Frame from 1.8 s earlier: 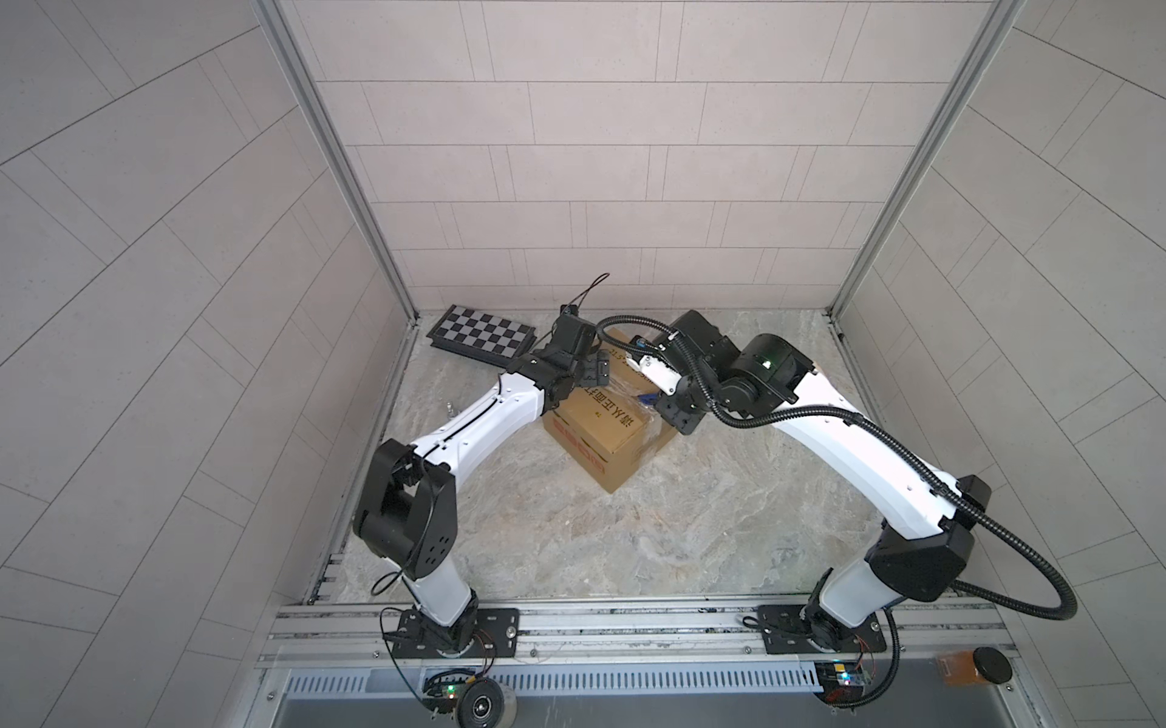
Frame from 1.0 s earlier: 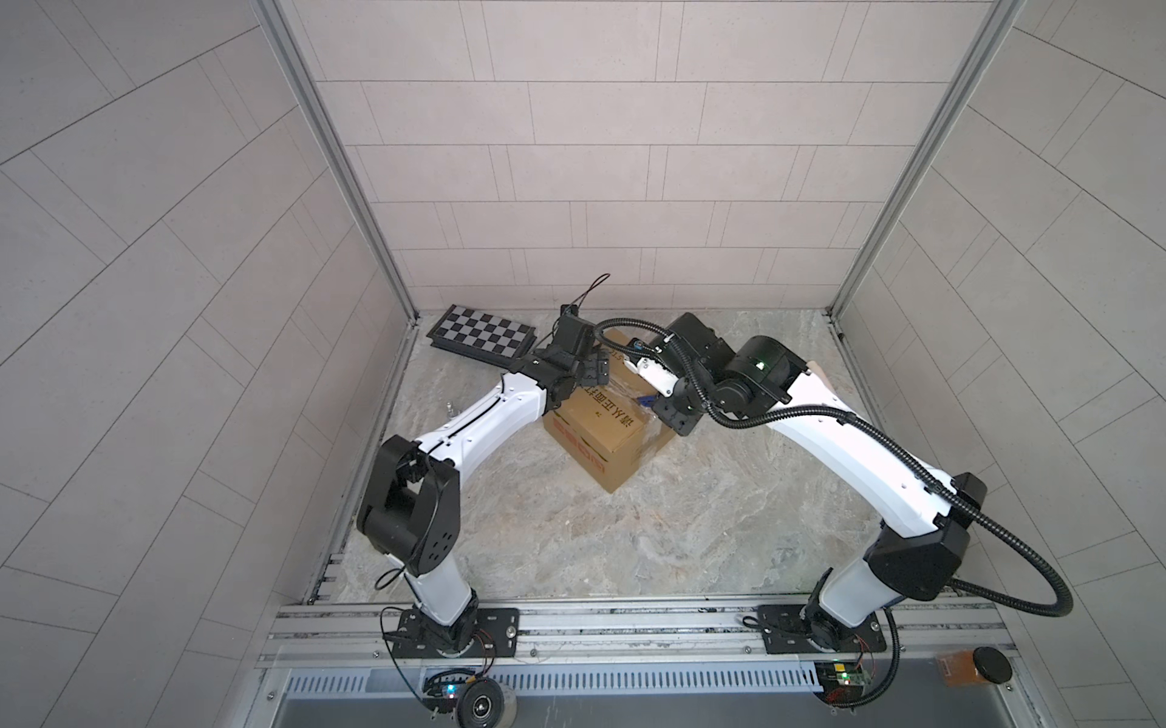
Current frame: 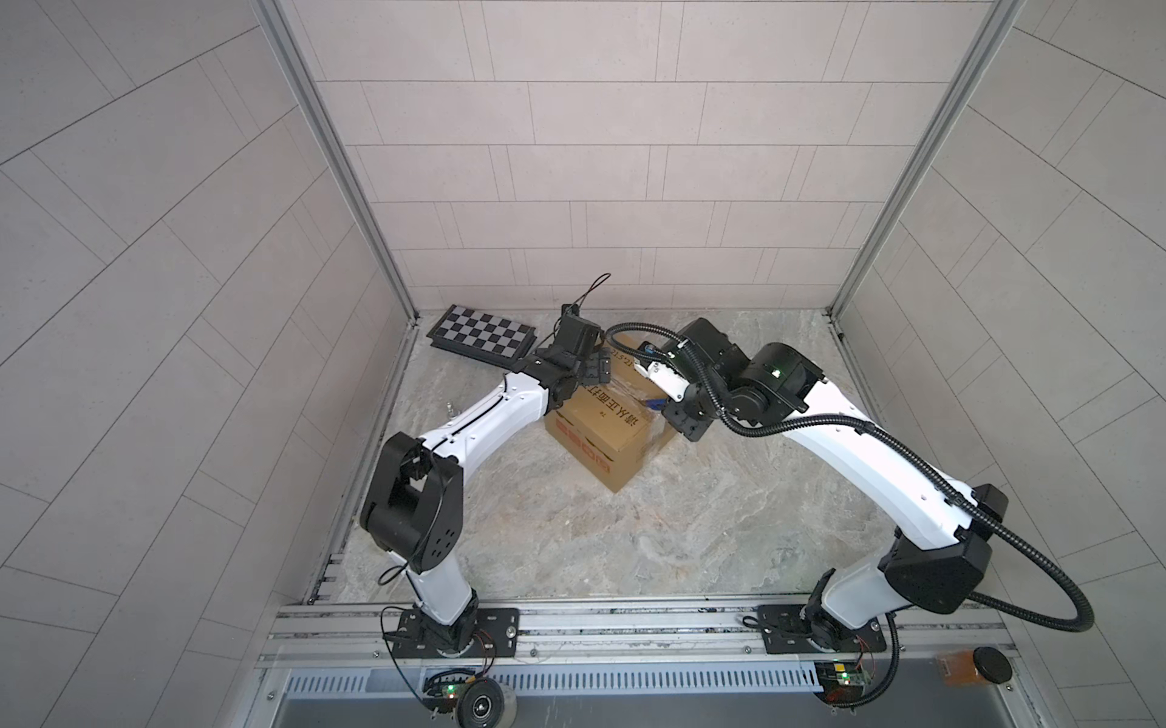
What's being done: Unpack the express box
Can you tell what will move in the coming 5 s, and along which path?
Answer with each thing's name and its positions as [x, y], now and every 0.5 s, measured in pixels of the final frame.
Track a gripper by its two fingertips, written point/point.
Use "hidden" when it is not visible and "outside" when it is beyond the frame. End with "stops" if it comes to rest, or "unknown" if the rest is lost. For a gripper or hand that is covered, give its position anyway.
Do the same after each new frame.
taped cardboard box: [614, 409] [612, 408] [612, 408] [612, 407] [612, 406] [612, 406] [610, 405] [599, 400] [590, 397] stops
blue utility knife: [661, 404] [658, 404] [663, 404] [659, 404] [660, 405] [668, 407] [666, 407] [655, 403] [639, 400] stops

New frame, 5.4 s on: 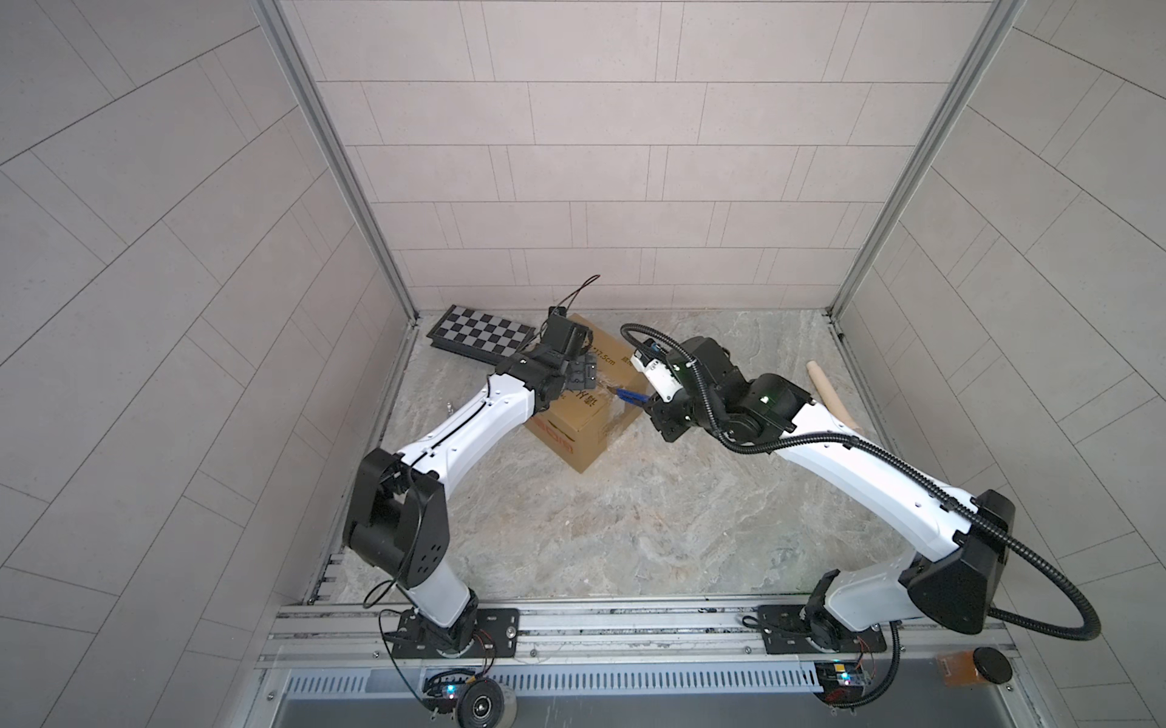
blue utility knife: [634, 397] [628, 393] [625, 391] [615, 387] stops
left gripper: [594, 382]/[594, 368] [571, 367]/[569, 350] [557, 355]/[555, 337] [562, 356]/[561, 338] stops
right gripper: [643, 406]/[647, 395] [635, 401]/[639, 391] [630, 399]/[634, 388] [615, 391]/[618, 382] [605, 388]/[609, 379] [603, 388]/[607, 379] [605, 388]/[608, 379] [604, 388]/[607, 379] [604, 387]/[608, 378] [609, 386]/[612, 377] [616, 388]/[619, 377]

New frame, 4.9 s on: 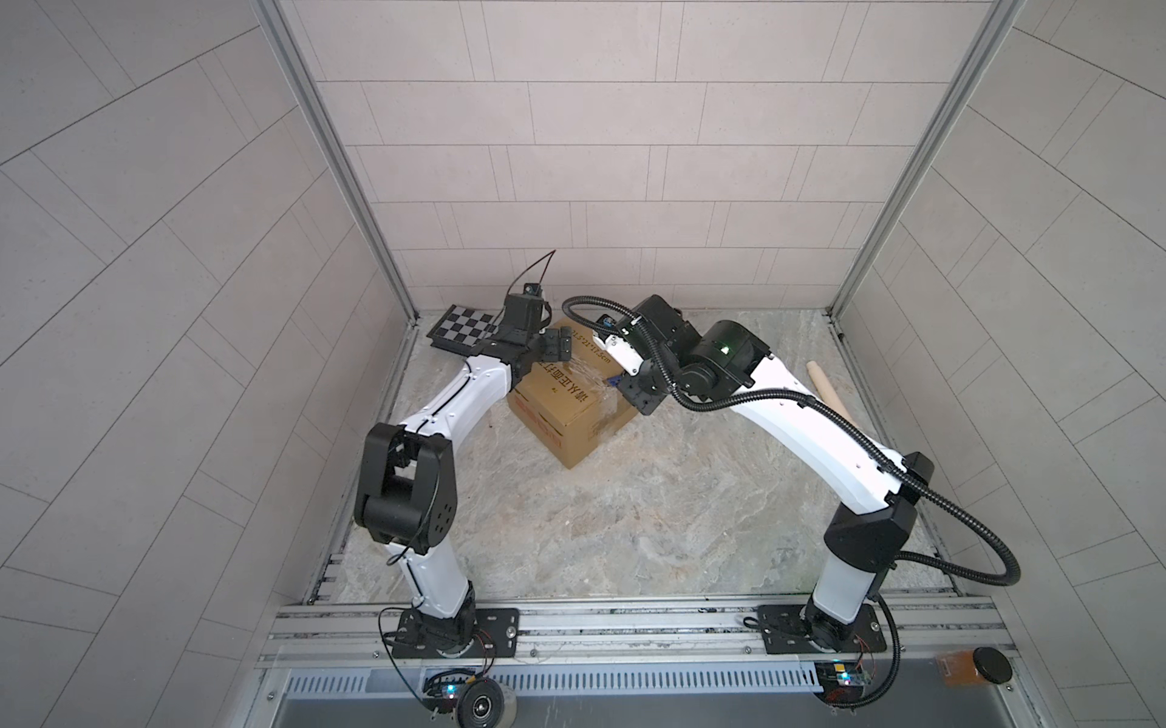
blue utility knife: [618, 382] [616, 383] [615, 384] [612, 384] [610, 384] [611, 384] [622, 381] [648, 372] [669, 367] stops
right gripper: [616, 388]/[619, 377] [614, 388]/[618, 377] [613, 389]/[616, 378] [611, 389]/[614, 379] [609, 389]/[612, 379] [609, 388]/[613, 379] [622, 386]/[626, 376] [651, 378]/[655, 368] [674, 372]/[678, 363] stops

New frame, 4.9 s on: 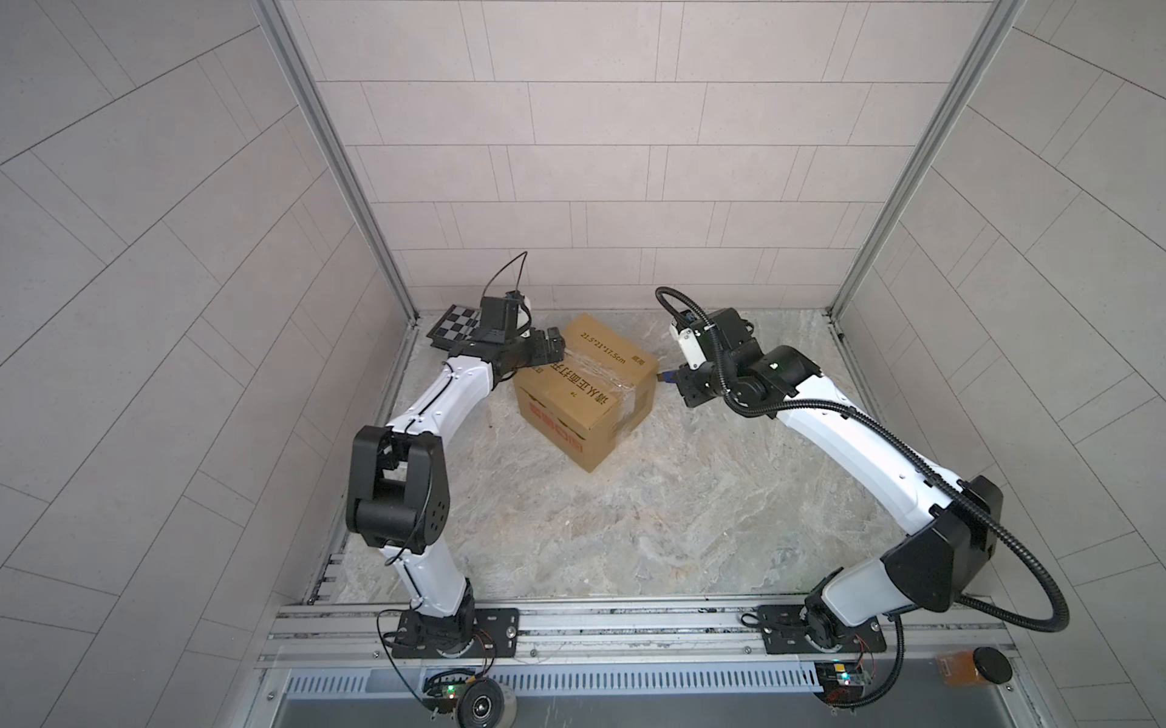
taped cardboard box: [587, 391] [609, 409] [641, 422] [639, 418] [632, 405] [624, 397] [626, 396] [633, 396] stops
blue utility knife: [674, 377] [676, 348] [711, 356] [718, 372] [677, 332] [699, 332] [717, 368] [690, 352] [673, 344] [640, 358] [633, 367]
left gripper: [565, 353]/[561, 337] [591, 393]/[589, 378] [600, 402]/[601, 388] [599, 402]/[601, 390] [599, 416]/[601, 403] [579, 391]/[581, 377] [585, 382]/[586, 368] [607, 398]/[607, 385] [607, 393]/[607, 379] stops
right gripper: [676, 382]/[678, 371] [676, 353]/[678, 342] [714, 362]/[716, 351] [725, 379]/[728, 368] [681, 337]/[683, 327] [704, 338]/[706, 328] [723, 374]/[724, 363] [695, 358]/[695, 347] [676, 350]/[677, 339] [640, 363]/[642, 352] [628, 371]/[631, 362]

